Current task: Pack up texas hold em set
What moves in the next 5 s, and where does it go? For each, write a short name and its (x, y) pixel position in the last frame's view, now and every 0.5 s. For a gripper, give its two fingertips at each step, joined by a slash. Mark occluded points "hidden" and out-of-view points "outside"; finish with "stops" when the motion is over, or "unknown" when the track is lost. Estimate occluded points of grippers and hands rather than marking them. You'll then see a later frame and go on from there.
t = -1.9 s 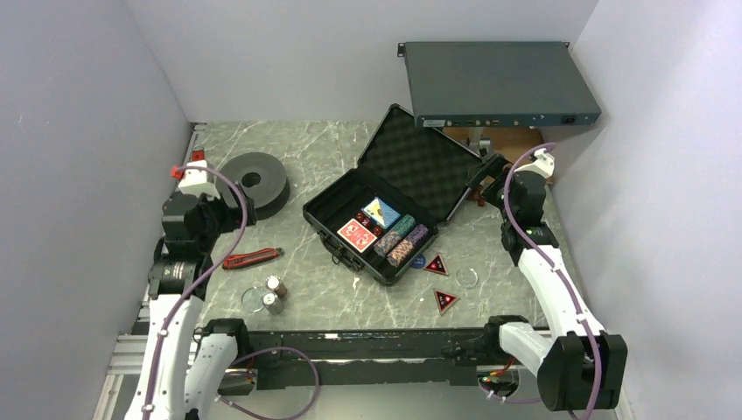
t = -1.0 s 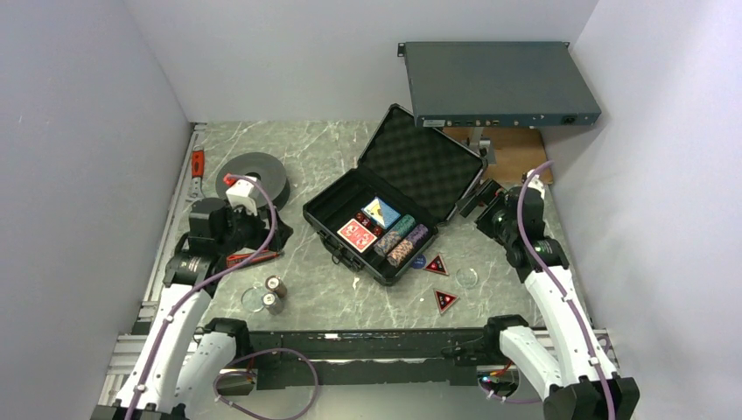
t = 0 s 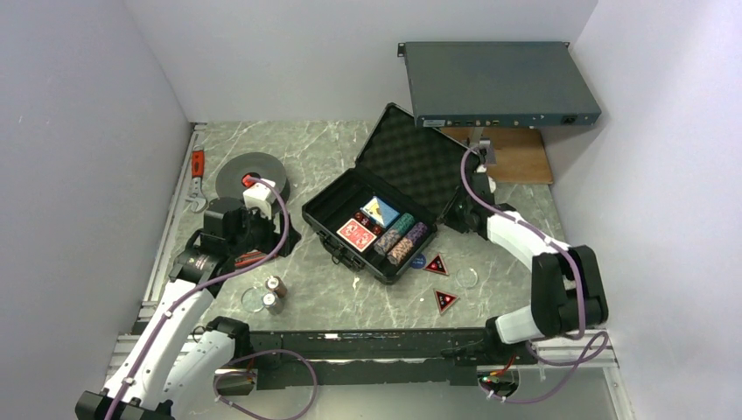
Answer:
black poker case: (392, 193) (356, 186) (343, 184) (343, 184) (344, 181) (342, 172) stops
robot's left gripper: (275, 226)/(300, 235) (273, 226)/(298, 235) (272, 227)/(296, 235) (275, 242)/(287, 239) (272, 235)/(283, 232) (278, 222)/(289, 218) (264, 224)/(287, 219) (252, 242)/(279, 236) (262, 271)/(287, 263) (262, 282)/(285, 273) (265, 287)/(281, 281)
robot's right gripper: (438, 217)/(445, 222) (403, 195)/(409, 198) (388, 192)/(405, 196) (382, 205)/(396, 205) (367, 231)/(376, 231) (364, 218)/(373, 219) (368, 217)/(380, 217) (370, 215)/(389, 213) (377, 224)/(400, 221) stops

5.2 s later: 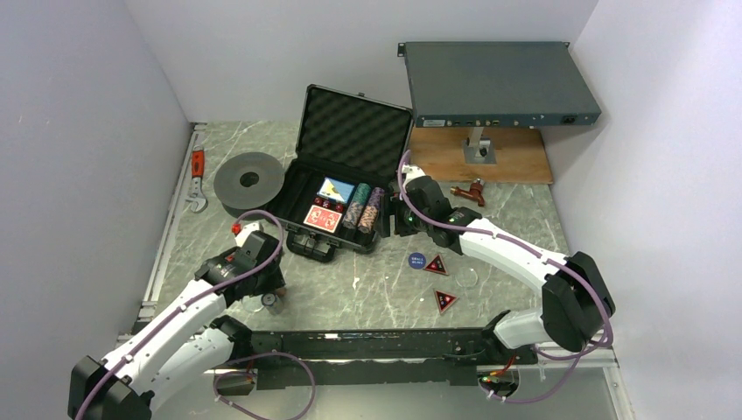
brown poker chip stack: (276, 285) (279, 274) (294, 244) (319, 223) (337, 209) (346, 201) (353, 202) (351, 198) (346, 201) (343, 214) (346, 226)
robot's left gripper: (267, 285)/(280, 281) (266, 268)/(280, 265) (280, 244)/(293, 246) (307, 222)/(317, 227) (324, 208)/(333, 215) (333, 199)/(342, 207) (343, 201)/(351, 209) (341, 196)/(350, 204) (334, 193)/(348, 205) (325, 193)/(349, 217) (315, 200)/(340, 224)
robot's right gripper: (375, 226)/(398, 222) (378, 223)/(402, 220) (374, 205)/(403, 208) (366, 199)/(384, 216) (361, 185)/(366, 212) (352, 188)/(354, 216) (352, 192)/(351, 208) (349, 186)/(348, 201) (343, 184)/(344, 197) (340, 200)/(345, 211) (341, 215)/(349, 219)

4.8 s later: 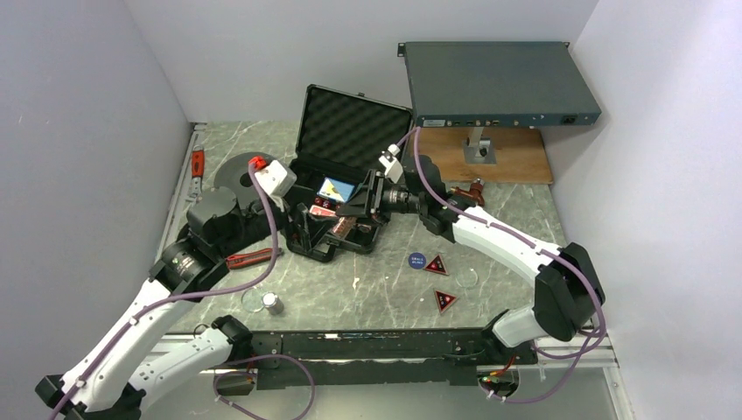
robot's left gripper: (314, 192)/(338, 218) (322, 216)/(345, 236) (334, 223)/(352, 239) (340, 227)/(356, 238) (347, 228)/(356, 234) (343, 227)/(353, 234) (312, 221)/(325, 227) (291, 203)/(305, 207) (296, 180)/(309, 185) (302, 184)/(314, 188) (305, 190)/(316, 193)
robot's right gripper: (337, 212)/(345, 218) (343, 211)/(352, 213) (342, 214)/(351, 216) (341, 212)/(350, 214) (341, 212)/(351, 214) (336, 205)/(354, 206) (373, 208)/(398, 205) (381, 212)/(409, 206) (383, 211)/(411, 204) stops

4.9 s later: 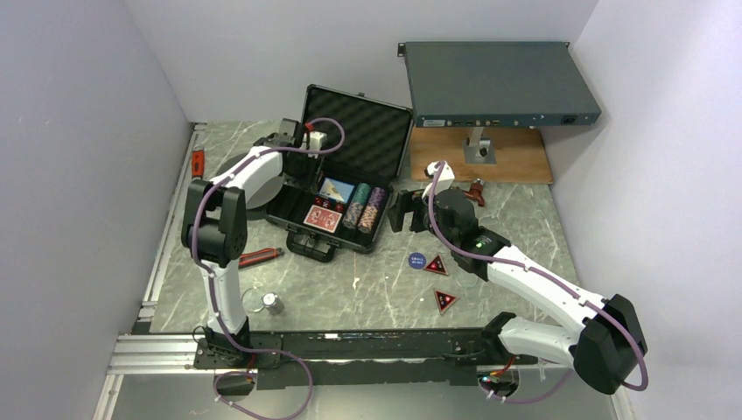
robot's left gripper: (305, 189)/(316, 192) (305, 190)/(316, 193) (305, 186)/(317, 189) (299, 178)/(317, 182) (276, 159)/(303, 165) (221, 192)/(260, 194) (201, 198)/(240, 194) (196, 197)/(235, 192) (196, 197)/(234, 191) (196, 198)/(233, 193) (189, 199)/(228, 192)
robot's right gripper: (387, 209)/(416, 203) (385, 212)/(414, 205) (384, 213)/(413, 206) (384, 213)/(413, 206) (383, 213)/(412, 206) (364, 213)/(389, 203) (321, 217)/(344, 203) (302, 208)/(309, 203) (306, 198)/(312, 195) (306, 196)/(314, 193) (307, 198)/(321, 186)

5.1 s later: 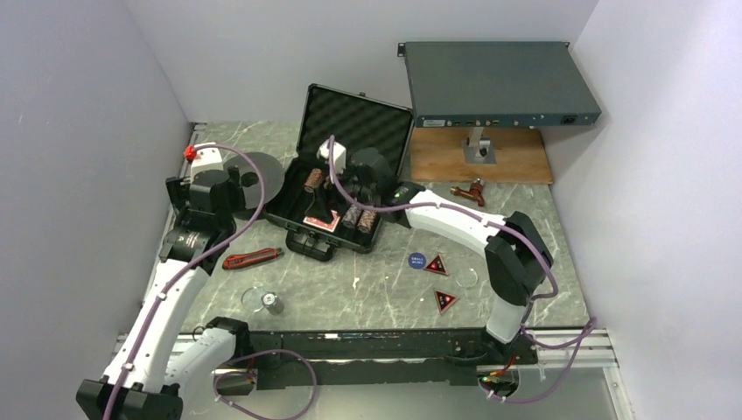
gray poker chip stack: (272, 303) (272, 303) (272, 303) (272, 303) (272, 303) (272, 303) (272, 303) (279, 296) (304, 266) (334, 228) (347, 215)
robot's left gripper: (186, 199)/(225, 191) (175, 201)/(215, 190) (171, 202)/(211, 189) (170, 202)/(210, 188) (168, 202)/(209, 187) (168, 202)/(209, 187) (168, 202)/(209, 187) (168, 201)/(209, 188) (188, 193)/(228, 188) (237, 186)/(272, 200) (278, 192)/(302, 217)
robot's right gripper: (306, 214)/(319, 198) (301, 270)/(307, 248) (283, 300)/(284, 274) (279, 313)/(279, 287) (272, 309)/(274, 284) (269, 311)/(270, 289) (268, 311)/(269, 293) (270, 308)/(271, 294) (298, 263)/(303, 250) (328, 233)/(335, 222) (343, 217)/(352, 207)

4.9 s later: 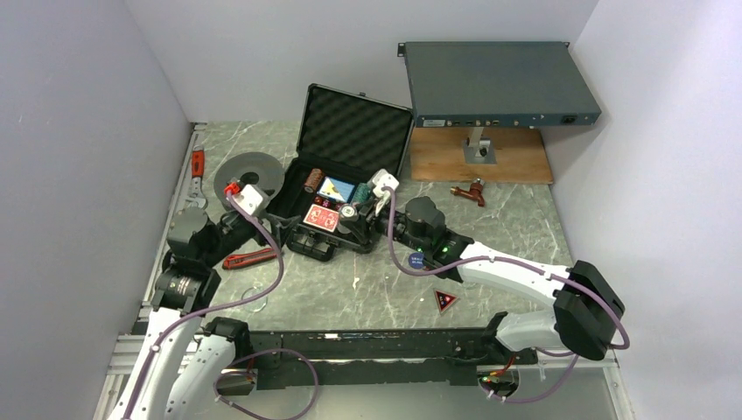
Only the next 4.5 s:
gray poker chip stack: (347, 216) (352, 209) (347, 212) (339, 217) (332, 223) (330, 224) (329, 223) (320, 217) hidden (298, 200)
robot's left gripper: (274, 191)/(300, 216) (307, 203)/(324, 232) (317, 208)/(332, 240) (324, 211)/(337, 240) (328, 214)/(340, 238) (333, 221)/(338, 232) (332, 221)/(338, 233) (318, 214)/(327, 223) (302, 193)/(314, 198) (297, 192)/(308, 196)
robot's right gripper: (342, 218)/(350, 208) (348, 206)/(357, 198) (344, 210)/(353, 202) (337, 215)/(344, 207) (329, 224)/(335, 215) (329, 225)/(335, 215) (326, 227)/(338, 209) (346, 198)/(373, 177) (360, 190)/(391, 170) (362, 191)/(394, 170)

